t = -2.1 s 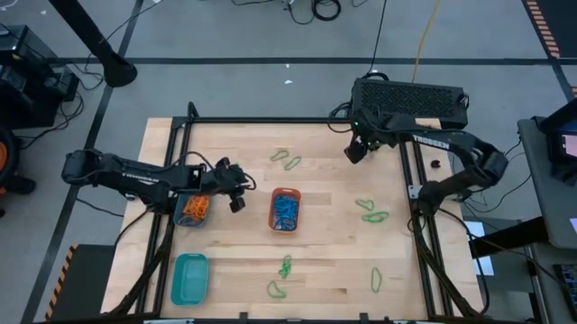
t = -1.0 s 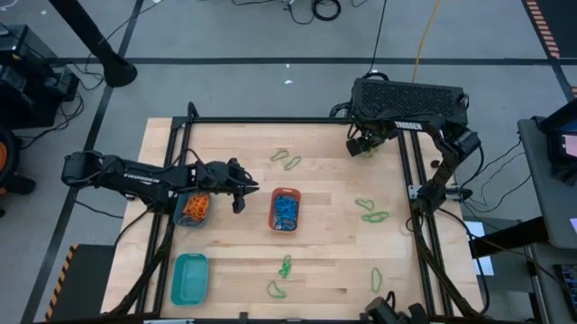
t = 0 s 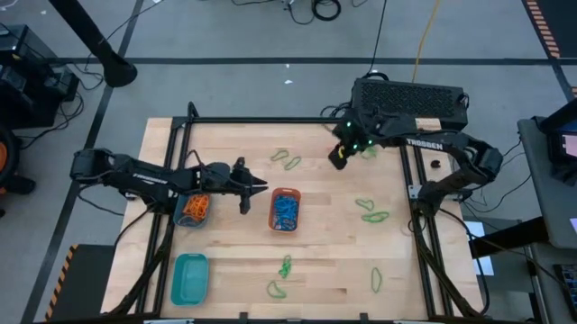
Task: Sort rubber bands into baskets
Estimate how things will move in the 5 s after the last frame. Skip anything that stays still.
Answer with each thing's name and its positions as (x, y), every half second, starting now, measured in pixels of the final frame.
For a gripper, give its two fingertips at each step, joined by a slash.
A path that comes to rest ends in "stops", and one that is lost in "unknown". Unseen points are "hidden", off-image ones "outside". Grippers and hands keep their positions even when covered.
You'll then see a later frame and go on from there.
orange rubber band: (328, 128) (304, 177) (293, 199) (291, 201) (288, 202) (288, 202) (289, 202) (292, 202) (285, 201) hidden hidden
robot's left gripper: (267, 184)/(268, 188) (284, 182)/(285, 187) (295, 190)/(295, 201) (295, 198)/(294, 209) (298, 194)/(297, 206) (300, 196)/(299, 207) (300, 198)/(299, 206) (299, 202)/(299, 202) (291, 200)/(291, 200) (235, 203)/(235, 203) (197, 212)/(197, 212)
robot's right gripper: (332, 153)/(332, 153) (307, 195)/(307, 195) (304, 204)/(304, 204) (304, 205)/(304, 205) (304, 205)/(304, 205) (304, 205)/(304, 205) (302, 204)/(302, 204) (302, 204)/(302, 204) (307, 206)/(307, 199) stops

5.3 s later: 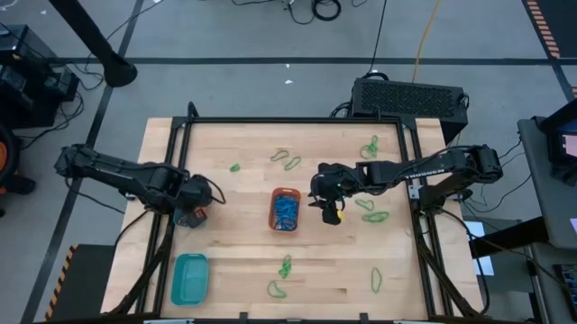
robot's left gripper: (196, 207)/(196, 207) (188, 204)/(188, 204) (184, 211)/(184, 212) (183, 209)/(183, 215) (188, 205)/(189, 211) (259, 231)/(258, 237) (281, 262)/(278, 268) (289, 251)/(287, 257) (290, 255)/(288, 260) (291, 256)/(291, 256) (287, 254)/(287, 254)
robot's right gripper: (309, 205)/(309, 197) (308, 205)/(308, 197) (311, 205)/(310, 198) (312, 206)/(312, 198) (311, 205)/(311, 198) (315, 219)/(314, 211) (320, 238)/(319, 230) (323, 247)/(323, 238) stops

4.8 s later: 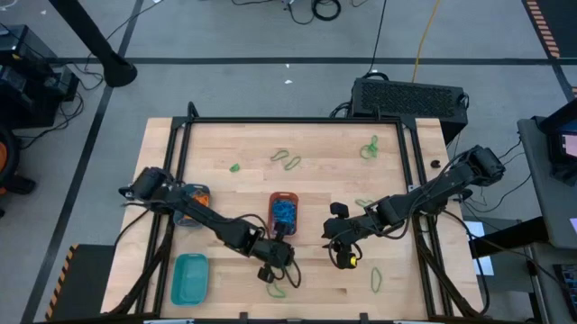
robot's left gripper: (291, 254)/(291, 254) (273, 261)/(273, 261) (210, 261)/(210, 261) (191, 268)/(191, 268) (190, 266)/(191, 270) (221, 244)/(221, 250) (243, 191)/(243, 196) (234, 163)/(236, 167) (264, 157)/(265, 161) (273, 156)/(274, 159) (273, 158)/(274, 161)
robot's right gripper: (324, 247)/(323, 238) (324, 247)/(323, 238) (323, 247)/(323, 238) (324, 247)/(323, 238) (324, 247)/(323, 238) (324, 247)/(323, 238) (323, 240)/(321, 232) (323, 225)/(322, 216) (321, 215)/(321, 207) stops

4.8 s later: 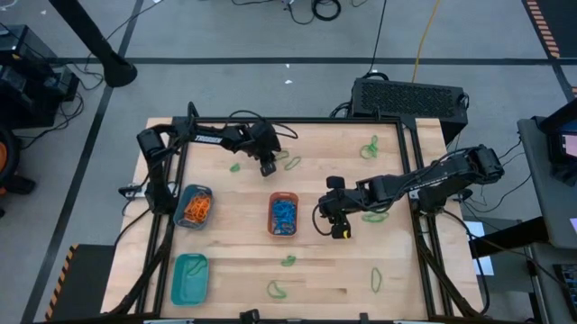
green rubber band: (279, 155) (278, 155) (270, 163) (239, 194) (206, 240) (195, 264) (194, 273) (192, 278) stops
robot's left gripper: (273, 157)/(275, 161) (272, 161)/(272, 161) (270, 160)/(270, 160) (237, 199)/(237, 199) (202, 241)/(202, 241) (192, 263)/(192, 263) (188, 282)/(188, 282) (181, 271)/(182, 273) (182, 266)/(184, 272) (225, 227)/(225, 232) (262, 193)/(261, 199)
robot's right gripper: (322, 216)/(321, 208) (322, 215)/(321, 207) (322, 215)/(321, 207) (322, 216)/(322, 208) (322, 216)/(321, 208) (318, 211)/(317, 203) (316, 202)/(315, 194) (315, 204)/(314, 196) (315, 203)/(314, 195) (325, 204)/(325, 197) (350, 175)/(352, 168)

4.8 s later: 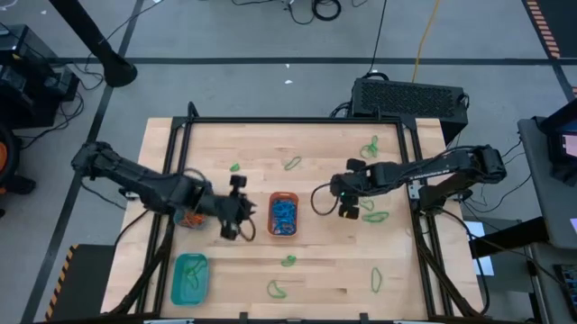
green rubber band: (364, 204) (364, 204) (364, 204) hidden hidden (352, 205) (325, 205) (308, 204) (307, 202) stops
robot's left gripper: (256, 205)/(255, 211) (269, 179)/(269, 185) (269, 184)/(269, 189) (269, 184)/(269, 190) (269, 184)/(269, 190) (271, 191)/(270, 197) (289, 200)/(288, 206) (304, 207)/(302, 215) (307, 200)/(305, 213) (309, 199)/(308, 210) (308, 204)/(308, 205)
robot's right gripper: (340, 194)/(341, 186) (362, 156)/(367, 151) (361, 191)/(365, 186) (359, 203)/(362, 197) (359, 206)/(361, 202) (345, 204)/(345, 204) (317, 199)/(317, 199) (302, 202)/(302, 202) stops

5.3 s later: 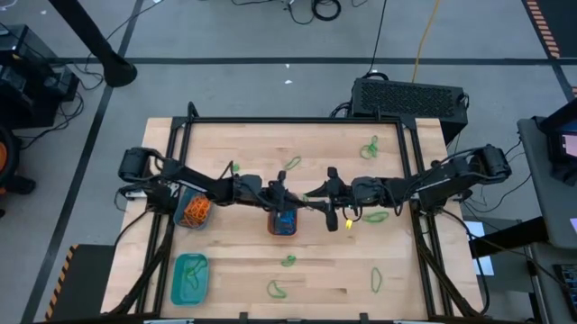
green rubber band: (306, 202) hidden hidden hidden (193, 269) (194, 272) stops
robot's left gripper: (306, 204)/(306, 205) (259, 230)/(259, 230) (197, 266)/(197, 266) (184, 271)/(184, 272) (181, 270)/(182, 273) (192, 262)/(193, 267) (238, 207)/(238, 212) (271, 181)/(272, 186) stops
robot's right gripper: (303, 202)/(304, 196) (311, 219)/(310, 207) (313, 225)/(311, 212) (312, 224)/(310, 211) (312, 224)/(310, 211) (312, 224)/(310, 211) (312, 221)/(310, 208) (346, 163)/(352, 157) (365, 152)/(371, 150) (359, 153)/(365, 151) (359, 152)/(359, 152)

